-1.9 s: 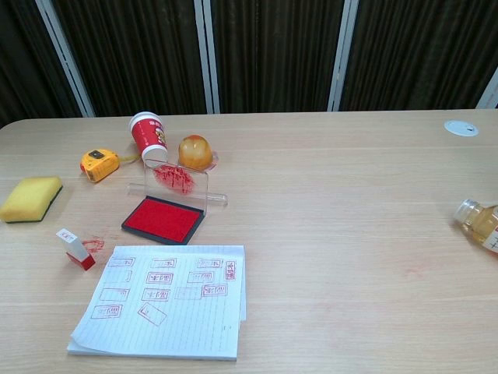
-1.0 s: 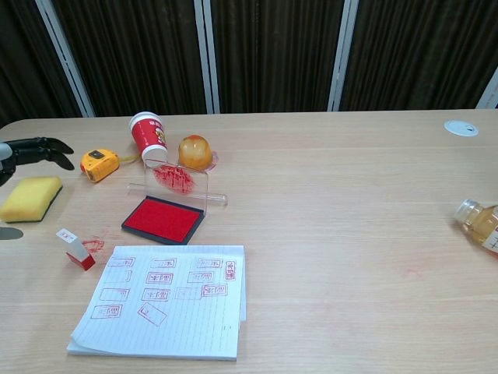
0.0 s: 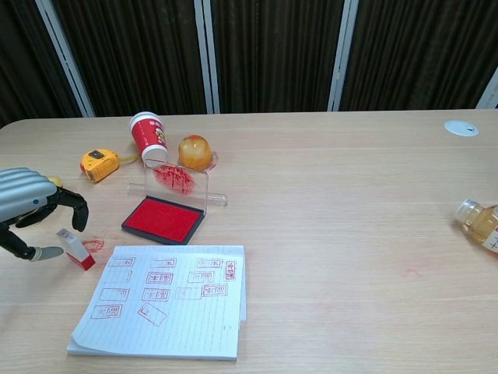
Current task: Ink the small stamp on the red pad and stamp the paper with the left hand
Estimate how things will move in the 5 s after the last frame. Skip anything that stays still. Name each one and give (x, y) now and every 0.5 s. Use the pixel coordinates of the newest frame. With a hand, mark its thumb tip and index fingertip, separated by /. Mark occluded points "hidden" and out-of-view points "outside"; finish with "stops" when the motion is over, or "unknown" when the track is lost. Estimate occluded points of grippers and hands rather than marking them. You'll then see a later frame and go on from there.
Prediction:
small white stamp with red base: (76, 249) (75, 250) (77, 243) (98, 202) (138, 182) (151, 197) (152, 207) (153, 210) (152, 211) (151, 210) (154, 200)
left robot hand: (63, 250)/(79, 231) (67, 249)/(74, 237) (70, 241)/(72, 232) (92, 198)/(92, 188) (135, 177)/(134, 167) (150, 191)/(148, 182) (151, 202)/(151, 193) (152, 207)/(152, 196) (153, 209)/(153, 198) (152, 208)/(151, 197) (154, 196)/(153, 185)

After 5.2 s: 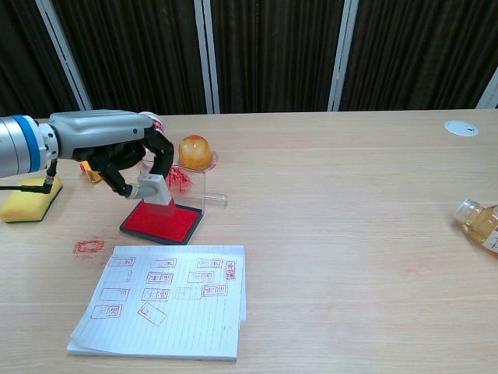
small white stamp with red base: (156, 194) (166, 248) (176, 287) (183, 295) (188, 298) (190, 302) (188, 305) (188, 305) (188, 305) (188, 304) (179, 284)
left robot hand: (156, 190)/(156, 178) (165, 247)/(167, 231) (176, 287)/(177, 270) (184, 295)/(185, 278) (189, 298)/(191, 281) (191, 302)/(192, 284) (188, 308)/(189, 290) (189, 308)/(189, 290) (189, 310)/(190, 291) (188, 309)/(189, 290) (180, 288)/(180, 270)

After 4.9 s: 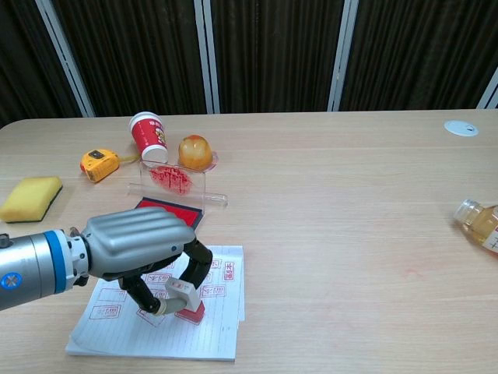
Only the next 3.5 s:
small white stamp with red base: (185, 299) (153, 225) (108, 211) (91, 224) (87, 233) stops
left robot hand: (186, 302)/(186, 285) (155, 228)/(155, 210) (109, 212)/(108, 198) (91, 224)/(91, 211) (86, 233)/(88, 220) (84, 237)/(88, 224) (79, 242)/(88, 223) (54, 220)/(79, 175)

